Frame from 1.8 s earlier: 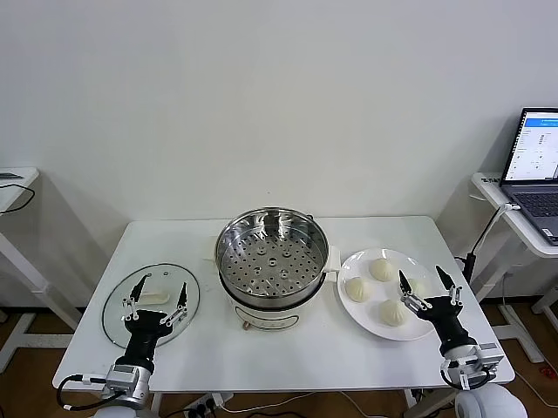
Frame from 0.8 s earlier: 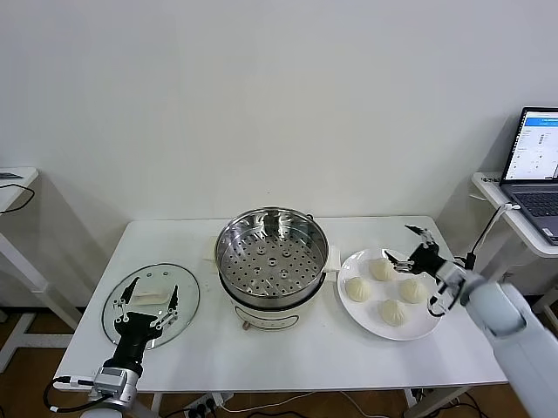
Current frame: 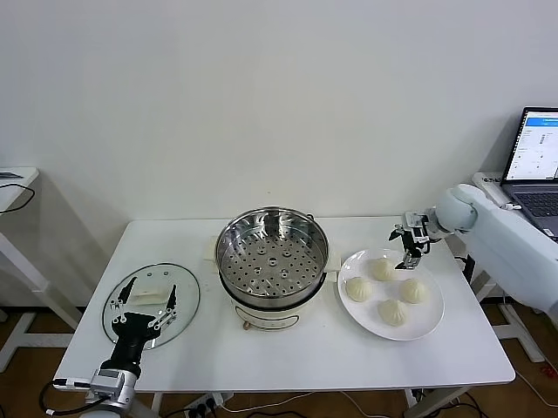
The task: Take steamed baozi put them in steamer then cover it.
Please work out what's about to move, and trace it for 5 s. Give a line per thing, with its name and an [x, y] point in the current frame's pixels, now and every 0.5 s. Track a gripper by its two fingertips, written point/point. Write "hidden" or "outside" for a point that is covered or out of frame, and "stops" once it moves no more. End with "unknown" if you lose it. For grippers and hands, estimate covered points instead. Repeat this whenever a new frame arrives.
white baozi: [382, 269] [382, 269] [382, 269] [381, 265] [379, 247] [371, 226] [323, 214] [287, 215] [274, 226] [273, 234] [273, 238]
robot's left gripper: [133, 279]/[174, 287] [132, 279]/[173, 286] [130, 281]/[171, 288] [132, 281]/[173, 288] [135, 281]/[176, 288] [132, 280]/[174, 287] [125, 280]/[167, 288] [117, 282]/[159, 289] stops
robot's right gripper: [395, 243]/[401, 271] [389, 252]/[397, 278] [388, 260]/[396, 285] [386, 261]/[392, 282] [388, 246]/[395, 268] [358, 209]/[378, 228] [305, 204]/[332, 212] [272, 213]/[298, 218] [267, 224]/[292, 229] [268, 231]/[292, 236] [263, 229]/[292, 236]

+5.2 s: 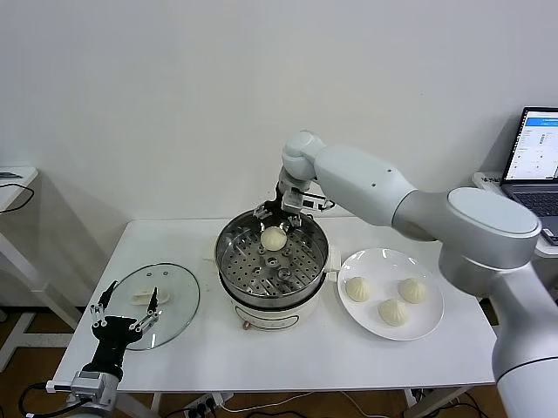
white baozi: [358, 288] [358, 288] [358, 288] [358, 288] [358, 288] [358, 288] [358, 288] [375, 275] [370, 249] [317, 235] [267, 242]
robot's left gripper: [113, 283]/[155, 289] [120, 283]/[163, 290] [127, 282]/[169, 289] [126, 282]/[168, 290] [128, 285]/[169, 292] [129, 287]/[170, 294] [130, 286]/[170, 293] [127, 285]/[168, 292] [126, 280]/[168, 288] [118, 278]/[160, 285] [112, 279]/[155, 286]
robot's right gripper: [266, 222]/[296, 230] [321, 206]/[348, 227] [370, 239]/[386, 268] [368, 259]/[378, 287] [363, 271]/[371, 299] [362, 278]/[370, 304] [363, 281]/[370, 303] [382, 264]/[389, 287] [376, 234]/[385, 260] [317, 224]/[324, 249] [270, 231]/[276, 255]

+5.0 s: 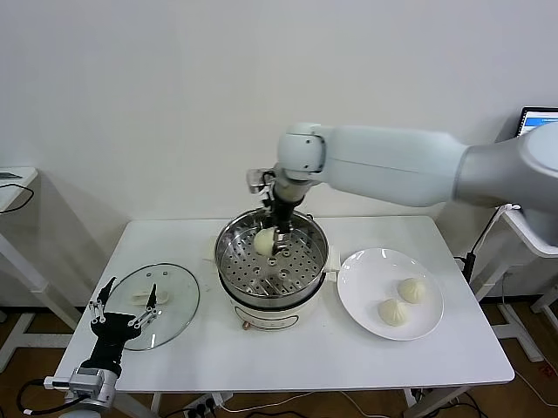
white baozi: [267, 242] [248, 254] [248, 258] [247, 262] stops
white baozi: [393, 312] [393, 312] [393, 312] [393, 312] [393, 312] [393, 312] [393, 312] [393, 312] [387, 286] [379, 255] [344, 213]
robot's left gripper: [112, 279]/[155, 286] [107, 278]/[150, 284] [108, 279]/[151, 285] [113, 280]/[155, 286] [120, 279]/[162, 286] [122, 281]/[164, 289] stops
robot's right gripper: [270, 231]/[276, 255] [254, 243]/[260, 266] [251, 244]/[258, 272] [296, 226]/[305, 254] [381, 248]/[393, 278] [401, 278]/[414, 308] [397, 294]/[410, 323] [394, 300]/[406, 328] [396, 302]/[405, 324] [382, 249]/[392, 271] [335, 204]/[358, 223]

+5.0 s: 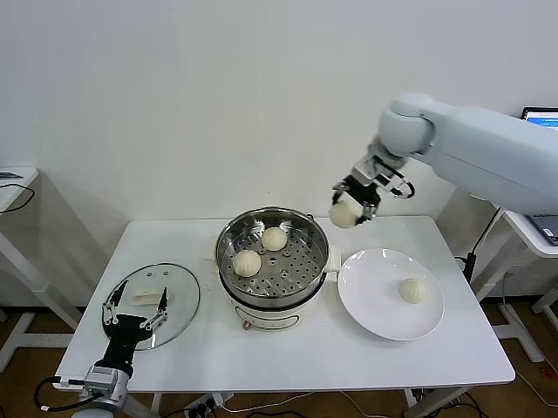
white baozi: [344, 213] [301, 225] [283, 258] [278, 268] [273, 278] stops
robot's right gripper: [335, 204]/[358, 223] [290, 225]/[319, 232] [273, 259]/[303, 259] [268, 276]/[297, 274] [264, 282]/[293, 280] [258, 281]/[292, 281] [293, 239]/[326, 249] [381, 233]/[404, 259] [416, 262]/[432, 290] [418, 274]/[430, 301] [413, 277]/[424, 304]

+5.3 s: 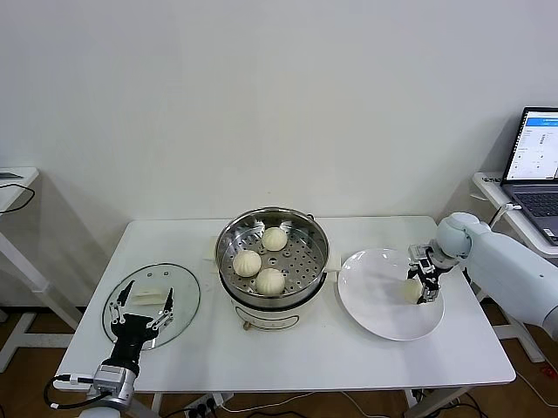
white baozi: [412, 290] [408, 273] [404, 257] [356, 234] [311, 242] [307, 248] [302, 254] [300, 258] stops
robot's left gripper: [131, 282]/[171, 290] [131, 282]/[171, 289] [131, 279]/[171, 286] [127, 275]/[167, 283] [118, 275]/[159, 282] [116, 276]/[157, 283] [113, 277]/[154, 284] [114, 278]/[155, 285] [116, 276]/[158, 284] [122, 272]/[163, 279] [131, 272]/[171, 280]
robot's right gripper: [414, 280]/[423, 304] [416, 280]/[424, 302] [405, 248]/[413, 272] [359, 225]/[368, 250] [316, 231]/[326, 256] [306, 240]/[313, 262] [303, 245]/[310, 267] [304, 238]/[311, 265] [326, 203]/[328, 232] [363, 162]/[344, 187] [416, 200]/[383, 210]

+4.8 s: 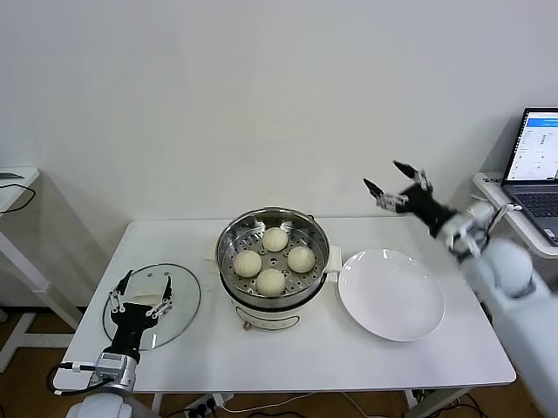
glass lid with white handle: [151, 307] [151, 307] [151, 307] [151, 307] [151, 307] [150, 306] [141, 298] [138, 277] [167, 253] [226, 248] [259, 244]
robot's left gripper: [128, 271]/[168, 278] [131, 275]/[169, 285] [134, 286]/[155, 304] [139, 287]/[149, 305] [142, 274]/[151, 292] [149, 275]/[154, 286] [146, 275]/[147, 278] [120, 250]/[122, 252] [160, 217]/[162, 221] [225, 213]/[226, 217] [260, 210]/[260, 214]
robot's right gripper: [400, 166]/[370, 182] [427, 248]/[393, 249] [424, 281]/[389, 277] [413, 292]/[378, 288] [410, 296]/[376, 292] [406, 298]/[371, 295] [402, 298]/[368, 295] [399, 294]/[366, 291] [403, 293]/[369, 291] [407, 295]/[372, 292] [406, 298]/[372, 294]

